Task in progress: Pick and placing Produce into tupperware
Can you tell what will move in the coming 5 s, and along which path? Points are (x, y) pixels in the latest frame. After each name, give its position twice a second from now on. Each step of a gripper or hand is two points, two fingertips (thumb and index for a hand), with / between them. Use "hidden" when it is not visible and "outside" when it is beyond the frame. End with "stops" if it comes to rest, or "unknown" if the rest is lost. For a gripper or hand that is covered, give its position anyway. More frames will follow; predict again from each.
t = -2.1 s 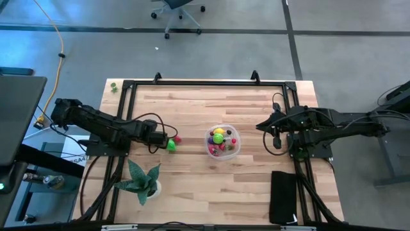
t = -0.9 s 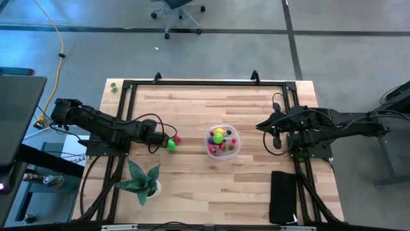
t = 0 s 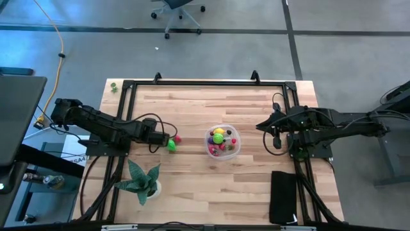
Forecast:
brown toy kiwi: hidden hidden (191, 118) hidden hidden hidden hidden (227, 142) stops
robot's left gripper: (151, 134)/(160, 137) (161, 124)/(169, 127) (191, 114)/(197, 121) (224, 126)/(229, 135) (233, 133)/(236, 143) (231, 134)/(234, 143) (231, 133)/(233, 144) (223, 128)/(225, 137) (177, 122)/(179, 131) (167, 134)/(170, 144) (167, 134)/(170, 147)

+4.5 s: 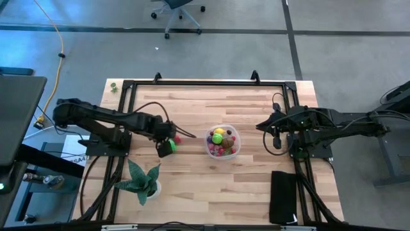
bright green toy fruit: (170, 145) (170, 145) (170, 145) (170, 145) (171, 145) (171, 146) (171, 146) (171, 146) (175, 141) (187, 133) (210, 139)
robot's left gripper: (167, 134)/(170, 144) (167, 134)/(170, 147) (168, 134)/(170, 149) (171, 136)/(169, 151) (172, 139)/(167, 153) (173, 139)/(168, 154) (174, 141)/(170, 152) (173, 142)/(170, 151) (173, 141)/(171, 150) (190, 125)/(190, 135) (217, 134)/(215, 144)

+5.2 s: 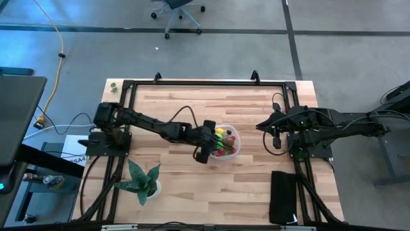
robot's left gripper: (220, 138)/(218, 148) (220, 141)/(218, 151) (220, 142)/(217, 152) (219, 140)/(215, 152) (200, 129)/(199, 141) (180, 128)/(184, 138) (176, 131)/(181, 140) (176, 133)/(180, 142) stops

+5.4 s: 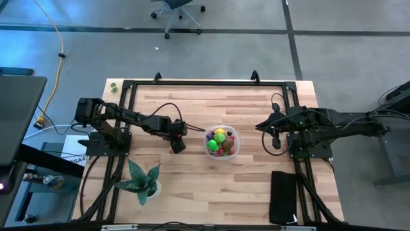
red toy strawberry: (179, 137) (196, 127) (210, 131) stops
robot's left gripper: (177, 134)/(179, 139) (196, 124)/(197, 129) (213, 129)/(214, 135) (212, 131)/(213, 137) (212, 130)/(213, 137) (213, 123)/(214, 132) (183, 104)/(183, 115) (167, 111)/(167, 121) (158, 115)/(158, 116) (150, 116)/(150, 117) (152, 119)/(152, 119)

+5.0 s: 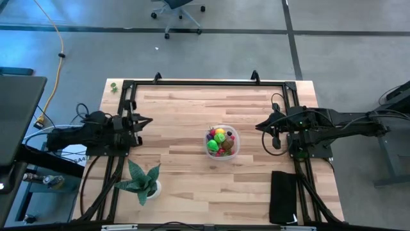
robot's right gripper: (255, 128)/(255, 127) (255, 128)/(255, 127) (255, 128)/(255, 127) (255, 128)/(255, 127) (255, 122)/(255, 121) (295, 113)/(295, 112) (286, 119)/(286, 119) (266, 129)/(266, 129) (258, 131)/(258, 131) stops

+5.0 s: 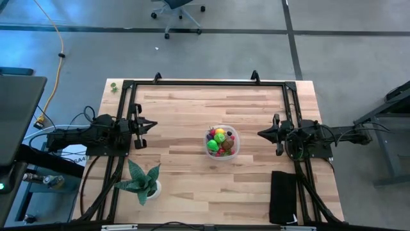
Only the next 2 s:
human hand: outside (0, 188)/(6, 178) (0, 178)/(8, 170) stops

